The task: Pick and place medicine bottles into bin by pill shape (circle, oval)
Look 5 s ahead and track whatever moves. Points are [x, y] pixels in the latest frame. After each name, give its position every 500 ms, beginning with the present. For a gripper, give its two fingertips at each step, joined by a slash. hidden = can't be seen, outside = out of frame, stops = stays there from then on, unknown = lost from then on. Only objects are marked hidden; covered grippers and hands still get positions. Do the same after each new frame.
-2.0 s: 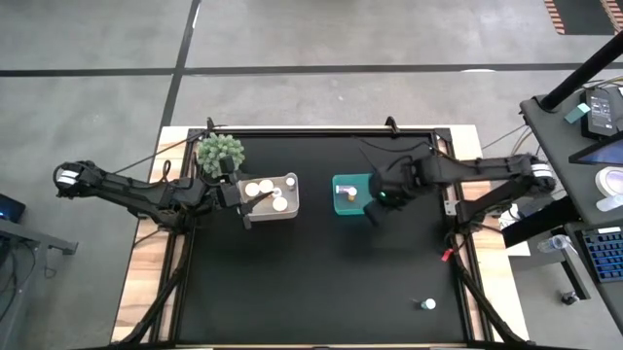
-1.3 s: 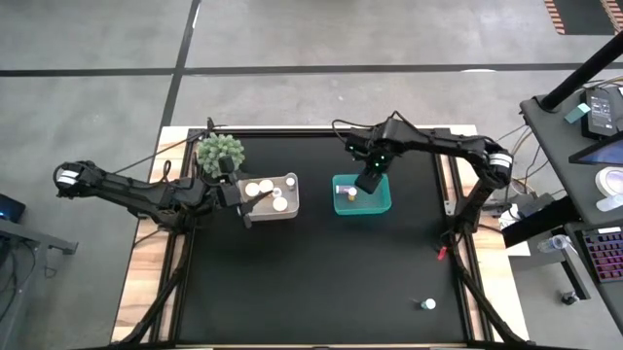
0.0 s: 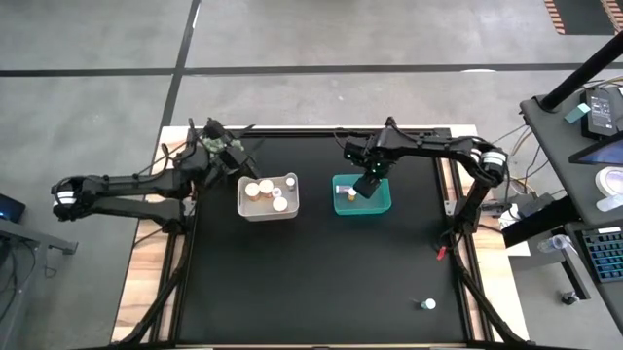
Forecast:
left gripper: [255, 124]/[265, 139] [254, 123]/[264, 137] [263, 132]/[272, 146] [272, 140]/[280, 155] [280, 149]/[288, 164] [317, 173]/[323, 189] [353, 197]/[359, 215] [378, 208]/[382, 225] [391, 209]/[394, 226] [392, 213]/[395, 227] [398, 226]/[400, 233]
right gripper: [372, 177]/[378, 184] [369, 175]/[379, 187] [369, 177]/[374, 190] [368, 179]/[370, 194] [368, 181]/[366, 197] [385, 189]/[383, 205] [401, 196]/[400, 213] [416, 197]/[415, 214] [429, 194]/[429, 212] [437, 197]/[437, 213] [436, 195]/[436, 212]

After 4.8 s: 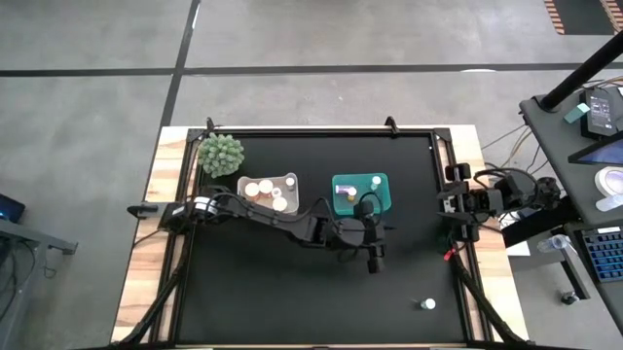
left gripper: [392, 218]/[396, 228] [404, 234]/[404, 236] [406, 233]/[406, 234] [409, 238]/[409, 240] [394, 238]/[394, 241] [370, 236]/[370, 240] [349, 225]/[349, 228] [335, 219]/[334, 235] [322, 216]/[321, 234] [310, 213]/[309, 232] [310, 212]/[309, 232]
right gripper: [436, 196]/[436, 213] [435, 194]/[435, 212] [435, 192]/[435, 209] [437, 188]/[441, 203] [410, 212]/[412, 223] [414, 222]/[414, 231] [414, 248]/[417, 262] [415, 294]/[425, 306] [418, 296]/[428, 308] [421, 298]/[431, 310] [423, 300]/[430, 309]

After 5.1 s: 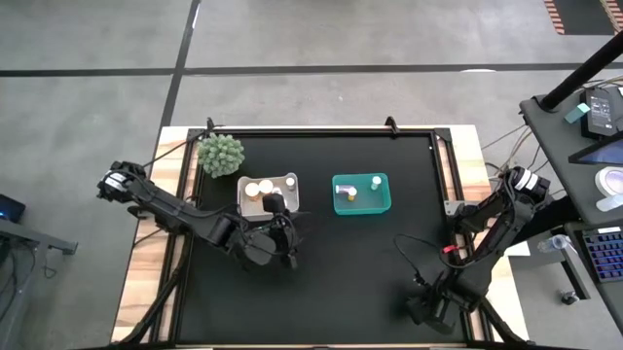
left gripper: [310, 212]/[309, 232] [295, 194]/[297, 212] [276, 166]/[286, 181] [265, 147]/[275, 160] [272, 137]/[279, 153] [273, 136]/[279, 152] [273, 136]/[279, 152] [272, 143]/[279, 160] [270, 169]/[277, 185] [271, 174]/[277, 186] [271, 178]/[277, 186]
right gripper: [423, 300]/[430, 308] [414, 288]/[421, 296] [381, 212]/[386, 219] [371, 181]/[376, 187] [365, 188]/[370, 194] [363, 190]/[370, 198] [360, 186]/[369, 197] [350, 171]/[357, 185] [343, 155]/[340, 167] [354, 165]/[353, 175] [366, 175]/[367, 183]

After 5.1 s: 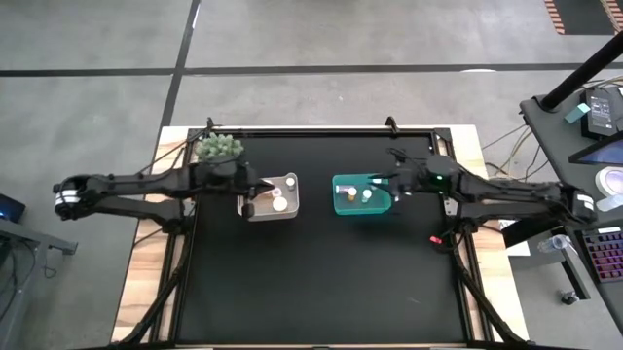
left gripper: [272, 179]/[276, 187] [255, 181]/[255, 185] [242, 184]/[242, 186] [243, 187]/[243, 190] stops
right gripper: [368, 177]/[370, 185] [388, 180]/[390, 184] [407, 184]/[406, 187] [398, 189]/[397, 193] stops

